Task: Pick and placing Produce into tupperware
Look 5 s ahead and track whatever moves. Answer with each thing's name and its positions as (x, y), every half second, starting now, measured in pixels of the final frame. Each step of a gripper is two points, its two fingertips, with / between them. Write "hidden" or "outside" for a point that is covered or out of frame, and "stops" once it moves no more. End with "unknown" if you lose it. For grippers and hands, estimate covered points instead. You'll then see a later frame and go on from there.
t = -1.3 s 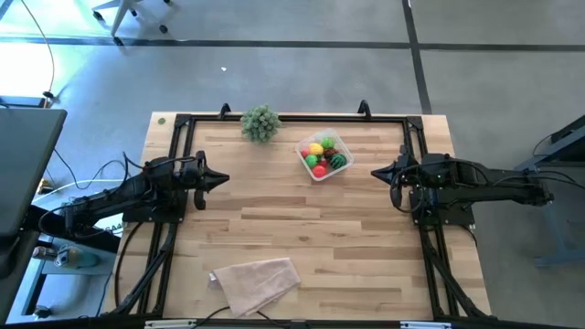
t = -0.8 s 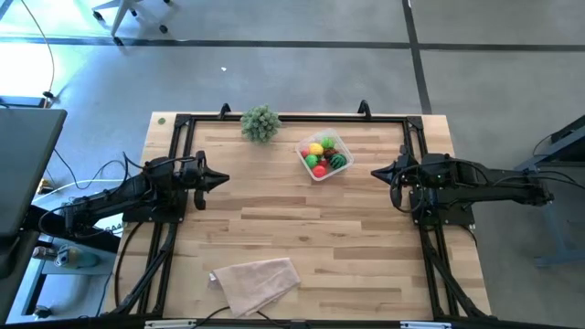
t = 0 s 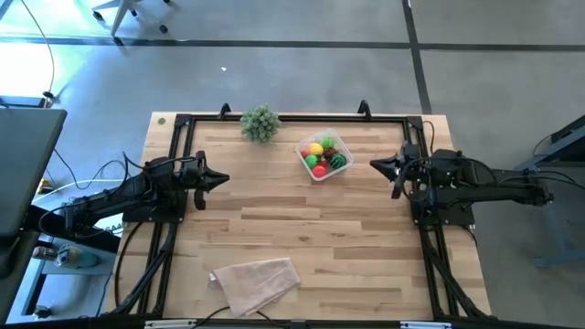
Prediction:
robot's right gripper: (370, 162)/(370, 162) (399, 141)/(399, 141) (418, 146)/(418, 146) (375, 172)/(375, 172) (367, 179)/(367, 179) stops

